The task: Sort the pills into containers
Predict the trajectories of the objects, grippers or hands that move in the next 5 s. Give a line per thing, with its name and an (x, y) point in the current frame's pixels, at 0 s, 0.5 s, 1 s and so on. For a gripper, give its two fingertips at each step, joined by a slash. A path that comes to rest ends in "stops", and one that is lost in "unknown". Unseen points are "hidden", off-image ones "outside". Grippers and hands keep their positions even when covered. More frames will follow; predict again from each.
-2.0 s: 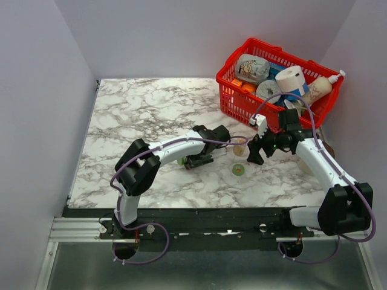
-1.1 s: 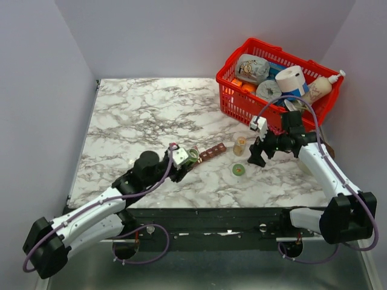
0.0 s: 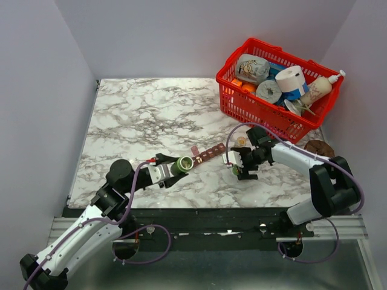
green pill bottle: (182, 166) (183, 167) (190, 170) (200, 167) (204, 169) (205, 169) (204, 170) (203, 167) (201, 157) (204, 169) (206, 170)
green bottle cap: (238, 170) hidden (230, 153) (212, 162) (209, 165) (210, 165) (209, 167) (208, 162) (206, 152) (208, 166) (210, 167)
robot's left gripper: (185, 160)/(189, 173) (185, 162)/(189, 175) (192, 167)/(195, 180) (203, 167)/(204, 178) (207, 171)/(207, 182) (206, 172)/(206, 184) (205, 173)/(206, 184) (201, 170)/(204, 180) (199, 160)/(204, 170) (203, 172)/(204, 183) (205, 174)/(205, 185)
robot's right gripper: (242, 178)/(238, 160) (239, 177)/(235, 164) (230, 159)/(228, 147) (215, 169)/(209, 155) (212, 172)/(205, 159) (212, 172)/(206, 159) (212, 173)/(206, 160) (209, 170)/(205, 158) (203, 159)/(207, 148) (220, 170)/(209, 147) (219, 179)/(205, 159)

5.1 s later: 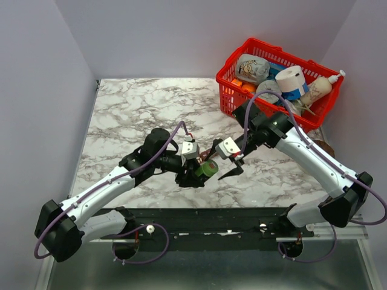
green pill bottle: (206, 170) (203, 160) (202, 147) (206, 158) (209, 164) (204, 160) (204, 146) (209, 152) (212, 164) (213, 168) (208, 158)
green bottle cap: (210, 167) (207, 156) (205, 143) (210, 155) (213, 161) (209, 156) (207, 142) (213, 148) (216, 160) (217, 165) (212, 154)
robot's left gripper: (205, 174)/(205, 185) (199, 162)/(203, 173) (199, 142)/(206, 151) (207, 161)/(208, 173) (209, 166)/(209, 177) (206, 160)/(208, 171) (202, 148)/(209, 157) (210, 151)/(215, 162) (213, 167)/(213, 179) (215, 170)/(214, 181) (205, 159)/(211, 170)
robot's right gripper: (218, 179)/(205, 161) (204, 165)/(201, 153) (203, 153)/(206, 138) (221, 169)/(209, 146) (220, 173)/(209, 154) (210, 164)/(206, 151) (203, 149)/(207, 140) (217, 167)/(213, 143) (225, 180)/(210, 156) (220, 176)/(210, 160) (208, 164)/(208, 152)

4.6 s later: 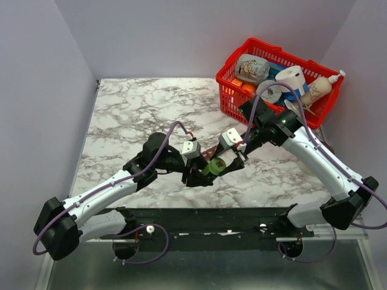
green pill bottle: (213, 169) (207, 156) (206, 157) (208, 166) (205, 164) (199, 157) (203, 160) (226, 162) (242, 160) (249, 157) (249, 156)
green bottle cap: (218, 165) (211, 152) (210, 153) (212, 163) (209, 161) (204, 152) (207, 153) (228, 156) hidden hidden (252, 152)
robot's left gripper: (214, 170)/(214, 182) (203, 158)/(210, 168) (205, 152)/(211, 163) (210, 168)/(212, 180) (209, 169)/(210, 180) (199, 158)/(205, 167) (193, 146)/(206, 161) (183, 143)/(195, 160) (177, 150)/(189, 166) (178, 154)/(188, 172) (184, 161)/(191, 177)
robot's right gripper: (218, 174)/(210, 161) (206, 162)/(207, 151) (209, 162)/(206, 139) (219, 177)/(206, 157) (213, 171)/(207, 159) (202, 159)/(203, 149) (203, 156)/(205, 147) (226, 163)/(230, 153) (244, 161)/(250, 151) (244, 162)/(255, 146) (230, 150)/(237, 134)

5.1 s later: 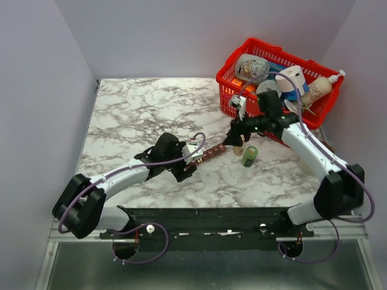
robot's left gripper: (186, 160)/(192, 175) (189, 160)/(194, 173) (187, 161)/(192, 174) (173, 141)/(184, 153) (180, 136)/(187, 137) (184, 142)/(187, 142) (192, 144)/(194, 144) (196, 148)/(196, 148) (198, 156)/(198, 156) stops
robot's right gripper: (223, 143)/(227, 136) (204, 134)/(206, 133) (196, 139)/(197, 138) (212, 153)/(209, 138) (217, 158)/(208, 144) (220, 159)/(213, 147) (219, 156)/(214, 146) (218, 155)/(214, 147) stops

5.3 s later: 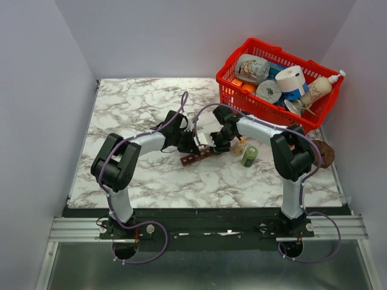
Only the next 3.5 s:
robot's left gripper: (199, 154)/(199, 154) (200, 153)/(200, 153) (200, 149)/(200, 149) (197, 160)/(198, 160) (196, 155)/(197, 155) (169, 137)/(179, 138) (139, 125)/(158, 127) (128, 128)/(149, 129)
robot's right gripper: (216, 154)/(213, 146) (216, 154)/(213, 146) (216, 153)/(213, 145) (216, 152)/(213, 144) (216, 152)/(212, 141) (217, 155)/(211, 137) (214, 135)/(218, 114) (227, 112)/(245, 99)

